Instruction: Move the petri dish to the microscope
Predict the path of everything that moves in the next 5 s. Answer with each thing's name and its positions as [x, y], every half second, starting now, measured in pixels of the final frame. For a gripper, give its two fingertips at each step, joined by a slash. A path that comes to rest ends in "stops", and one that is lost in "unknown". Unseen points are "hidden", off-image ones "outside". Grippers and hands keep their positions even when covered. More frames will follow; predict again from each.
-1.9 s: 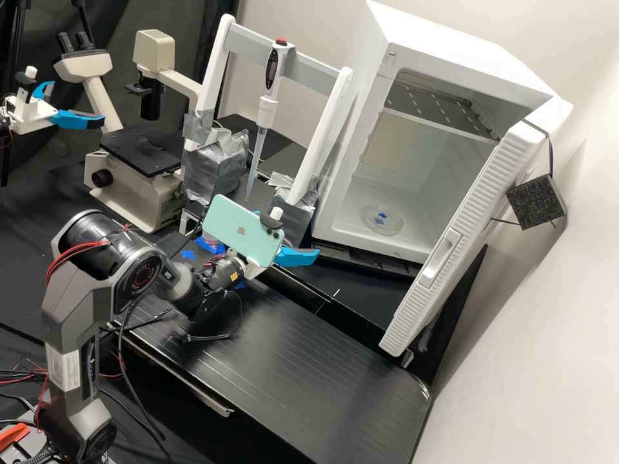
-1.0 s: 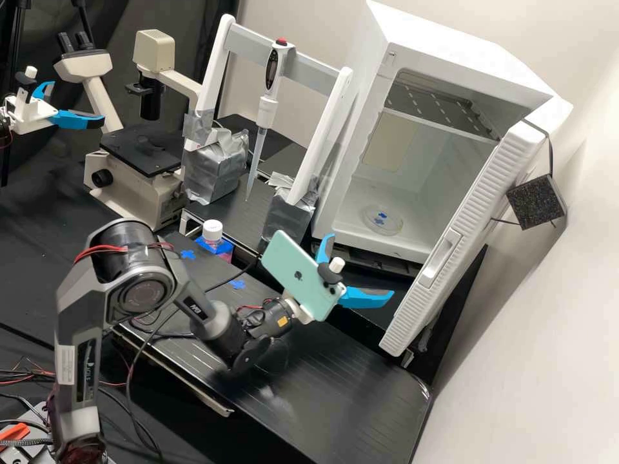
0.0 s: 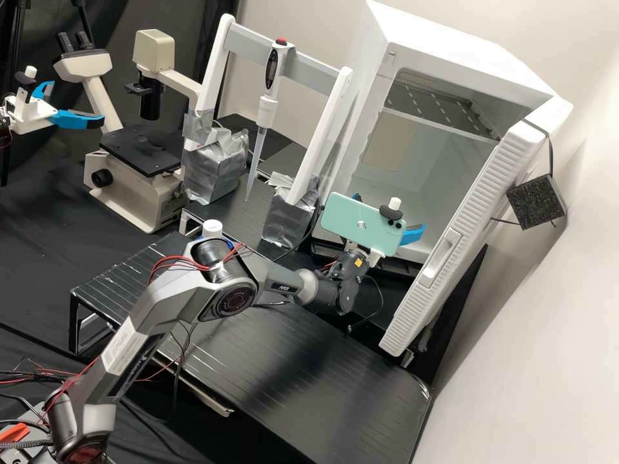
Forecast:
robot's right gripper: [425, 226]/[359, 196] [423, 225]/[359, 198] [421, 229]/[358, 204] [422, 229]/[358, 205] [411, 222]/[371, 206] [412, 222]/[371, 207] [411, 223]/[371, 207] [411, 223]/[371, 207] [421, 235]/[380, 217] [420, 261]/[376, 236] [354, 266]/[308, 238]

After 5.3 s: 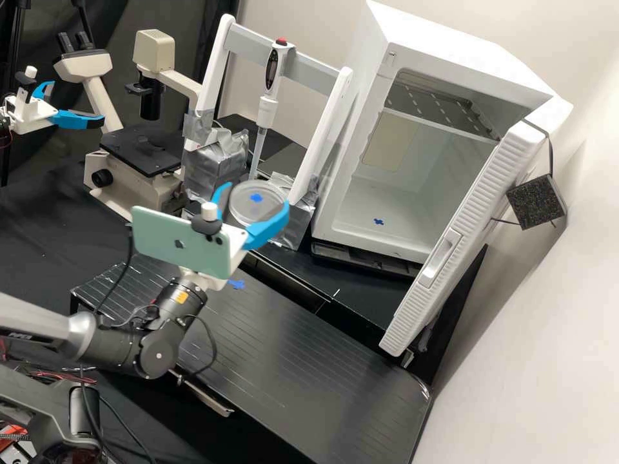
clear petri dish with blue mark: [257, 203] [162, 158] [125, 138] hidden hidden hidden hidden hidden hidden hidden hidden
robot's right gripper: [283, 204]/[230, 186] [197, 153]/[134, 149] [162, 131]/[102, 129] [162, 111]/[109, 109] [149, 118]/[99, 117] [155, 128]/[108, 125] [160, 126]/[115, 123] [163, 127]/[119, 125] [181, 130]/[113, 127] [183, 132]/[116, 129] [170, 136]/[99, 131]

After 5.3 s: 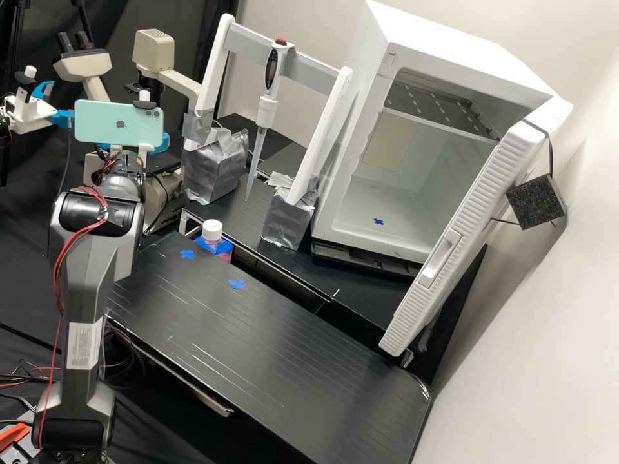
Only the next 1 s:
robot's right gripper: [169, 135]/[92, 123] [173, 147]/[85, 133] [237, 203]/[158, 169]

